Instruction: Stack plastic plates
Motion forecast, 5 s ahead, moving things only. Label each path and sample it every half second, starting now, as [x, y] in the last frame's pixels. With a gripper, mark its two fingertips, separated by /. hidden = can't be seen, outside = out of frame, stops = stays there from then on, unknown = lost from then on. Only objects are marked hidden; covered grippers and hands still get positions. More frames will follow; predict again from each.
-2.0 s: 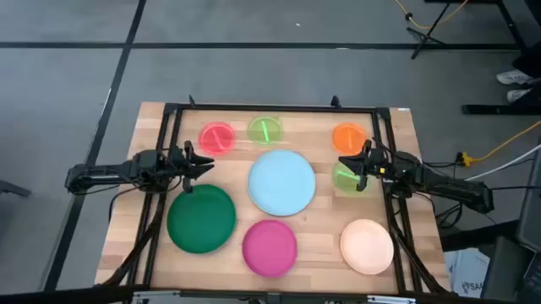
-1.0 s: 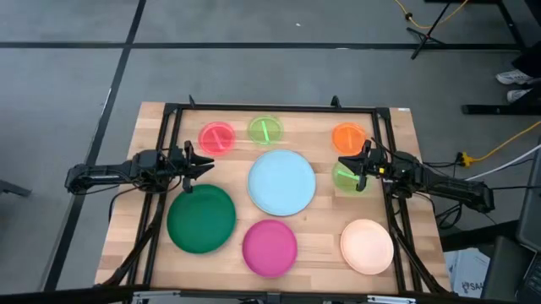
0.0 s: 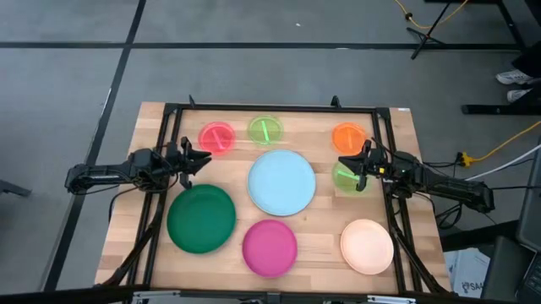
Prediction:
dark green plate: [201, 219] [201, 219] [201, 219] [201, 219] [201, 219] [201, 219] [201, 219] [201, 219] [201, 219] [200, 215] [204, 202]
robot's left gripper: [211, 153]/[211, 157] [208, 151]/[208, 156] [203, 146]/[204, 151] [203, 144]/[204, 149] [206, 146]/[207, 150] [207, 145]/[207, 149] stops
robot's right gripper: [339, 159]/[339, 159] [340, 154]/[340, 154] [324, 152]/[324, 151] [292, 161]/[292, 160] [260, 177]/[260, 176] [243, 193]/[242, 192] [239, 220]/[234, 210] [239, 223]/[232, 215] [235, 221]/[229, 212] [234, 213]/[229, 207] [232, 211]/[231, 209]

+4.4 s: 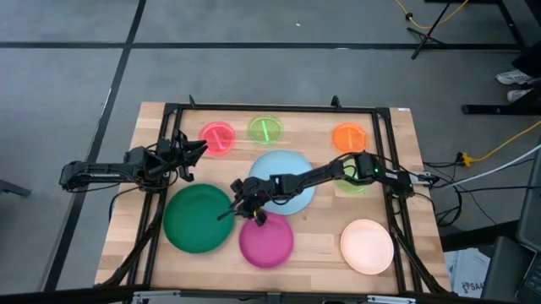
dark green plate: [199, 218] [203, 205] [208, 191] [213, 178] [215, 175] [217, 172] [219, 169] [244, 168] [269, 167] [285, 170] [290, 173]
magenta plate: [266, 240] [265, 239] [265, 238] [264, 237] [261, 235] [259, 233] stops
robot's right gripper: [235, 214]/[230, 208] [233, 212]/[230, 208] [232, 209]/[232, 209] [232, 206]/[231, 205] [232, 202]/[230, 195] [232, 199]/[231, 198] [230, 197]/[230, 196] [255, 186]/[255, 186] [278, 193]/[278, 193] [281, 198]/[281, 198] [288, 202]/[288, 202]

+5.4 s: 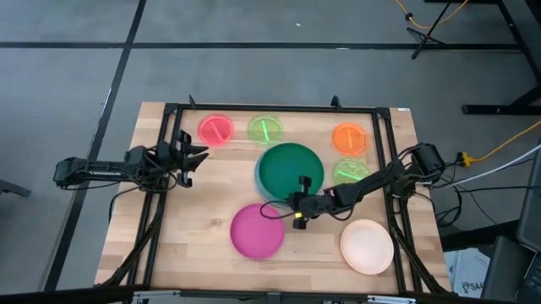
robot's right gripper: [284, 200]/[284, 200] [287, 204]/[288, 197] [311, 209]/[312, 201] [323, 217]/[324, 209] [315, 225]/[315, 217] [331, 228]/[333, 220] [345, 222]/[347, 214] [349, 218]/[352, 210] [355, 222]/[358, 215] stops

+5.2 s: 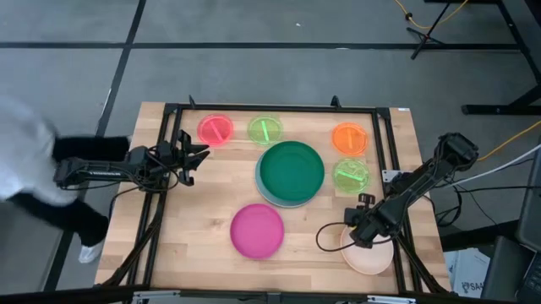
pale peach plate: [367, 247] [363, 248] [357, 250] [347, 246] [337, 241] [320, 225] [302, 200] [293, 174] [292, 167] [291, 171] [291, 173]
robot's right gripper: [355, 226]/[356, 219] [355, 225]/[355, 221] [355, 223]/[355, 223] [351, 221]/[351, 221] [345, 219]/[345, 219] [328, 205]/[328, 205] [314, 182]/[314, 182] [309, 156]/[309, 156] [309, 155]/[309, 155] [307, 157]/[307, 157] [305, 160]/[308, 156]

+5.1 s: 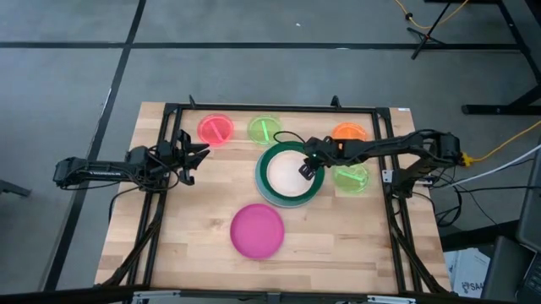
magenta plate: [257, 231] [257, 231] [257, 231] [257, 231] [257, 231] [257, 231] [259, 226] [262, 218] [257, 214] [260, 193] [274, 182]
robot's right gripper: [305, 160]/[308, 156] [291, 164]/[294, 159] [287, 196]/[288, 189] [288, 228]/[285, 221] [287, 241]/[283, 236] [284, 241]/[280, 236] [281, 239]/[279, 237] [279, 236]/[279, 236] [273, 237]/[273, 237] [276, 217]/[276, 217] [297, 191]/[297, 191]

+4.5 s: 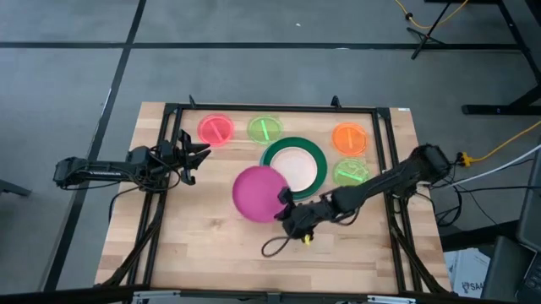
magenta plate: [260, 193] [274, 182] [289, 172] [296, 167] stops
robot's right gripper: [276, 217]/[276, 217] [297, 191]/[297, 191] [298, 188]/[298, 188] [301, 188]/[301, 188] [301, 190]/[301, 184] [306, 186]/[306, 179] [302, 180]/[303, 172] [299, 176]/[301, 170] [296, 176]/[298, 169] [315, 179]/[317, 172] [329, 193]/[332, 187]

